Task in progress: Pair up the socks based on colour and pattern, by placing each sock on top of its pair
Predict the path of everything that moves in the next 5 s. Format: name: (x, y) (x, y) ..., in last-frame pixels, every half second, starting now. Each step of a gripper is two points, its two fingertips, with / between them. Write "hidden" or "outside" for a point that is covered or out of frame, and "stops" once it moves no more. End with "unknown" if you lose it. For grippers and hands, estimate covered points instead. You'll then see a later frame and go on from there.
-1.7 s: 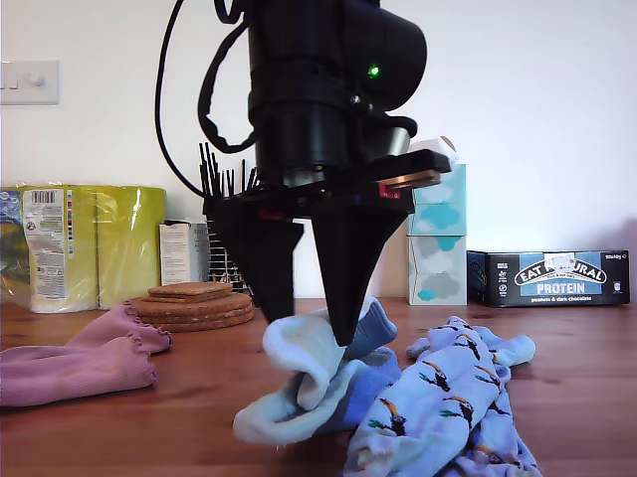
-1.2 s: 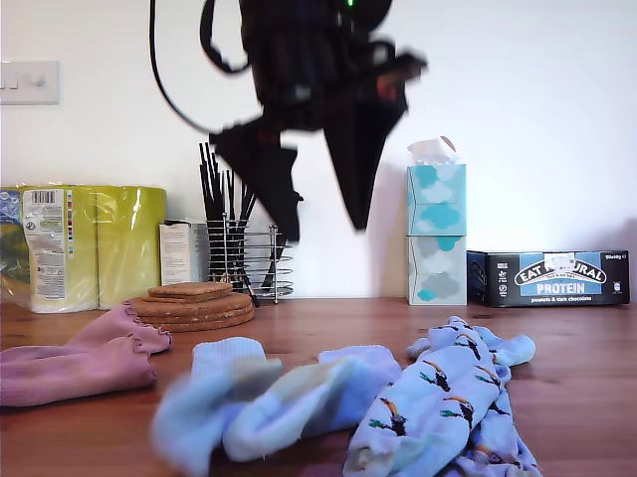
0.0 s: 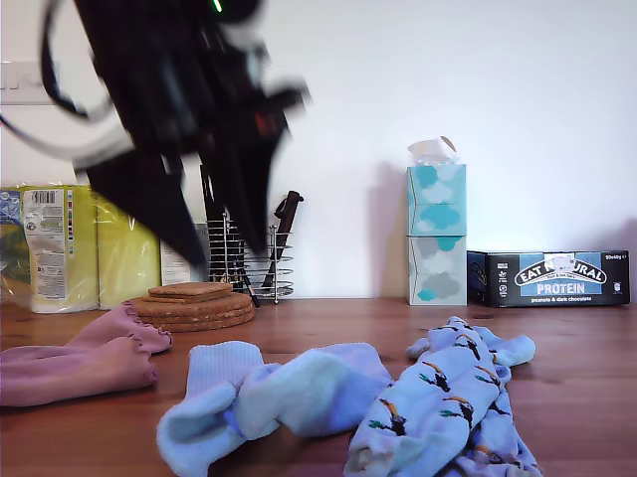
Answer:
light blue sock: (211, 403) (211, 403) (211, 403) (211, 403) (195, 404) (312, 226) (339, 270) (297, 315) (289, 315) (263, 350) (263, 350)
black robot gripper: (201, 268)/(260, 253) (192, 310)/(232, 296) (183, 352)/(204, 339) (203, 458)/(217, 446) (159, 454)/(172, 442) (287, 198)/(296, 189) (309, 251)/(316, 242) (253, 322)/(264, 310) (250, 316)/(262, 304) (262, 309)/(252, 300) (248, 199)/(258, 178)

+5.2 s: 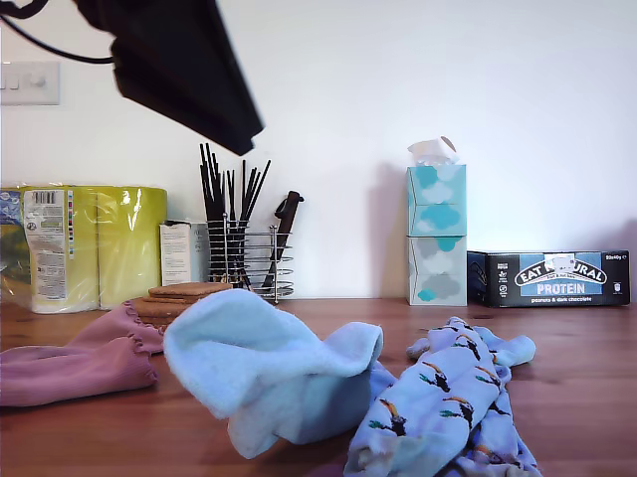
pink frilled sock: (78, 374) (78, 374) (78, 374) (78, 374) (83, 380) (109, 402) (130, 423) stops
black robot gripper: (242, 155)/(261, 129) (82, 185)/(97, 170) (0, 219)/(8, 209) (0, 338)/(8, 320) outside (88, 393)/(114, 386) (195, 381)/(210, 373) (235, 305)/(250, 298) (95, 284)/(101, 278) outside outside

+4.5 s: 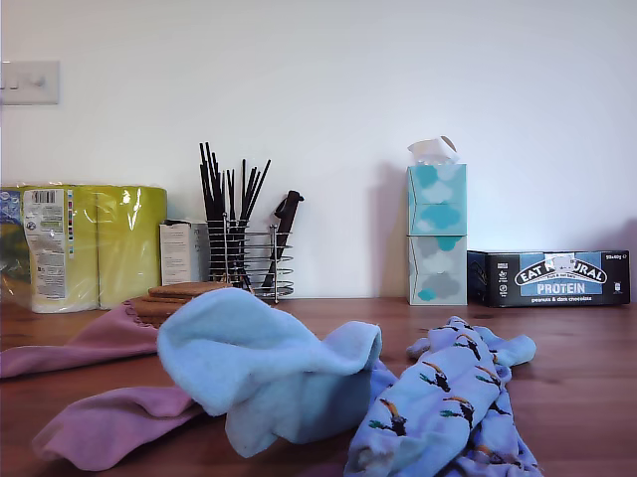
pink frilled sock: (131, 420) (131, 420) (131, 420) (131, 420) (131, 420) (131, 420) (131, 420) (115, 430) (114, 440) (136, 450) (147, 451)
pink frilled sock: (90, 342) (90, 342) (90, 342) (90, 341) (91, 340) (117, 312) (170, 270) (130, 300) (110, 319) (108, 356) (122, 417)
black robot gripper: outside outside outside outside outside outside (102, 250)/(117, 243) (50, 296)/(67, 293) (52, 317)/(81, 317) (29, 340)/(79, 337) (58, 346)/(99, 318)

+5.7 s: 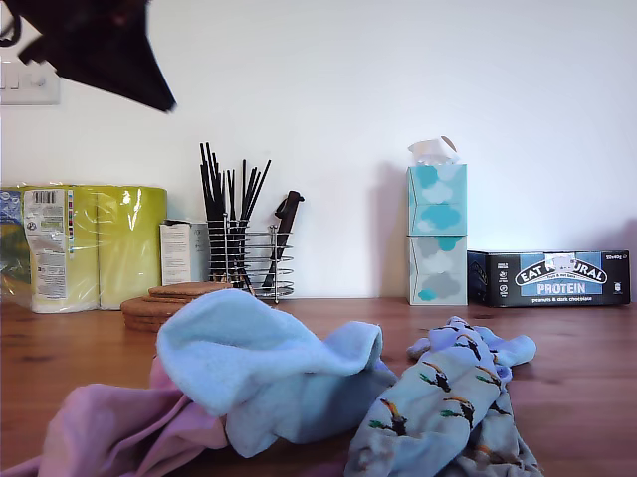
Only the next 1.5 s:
black robot gripper: (166, 111)/(174, 104) (66, 73)/(72, 64) (12, 54)/(18, 45) outside

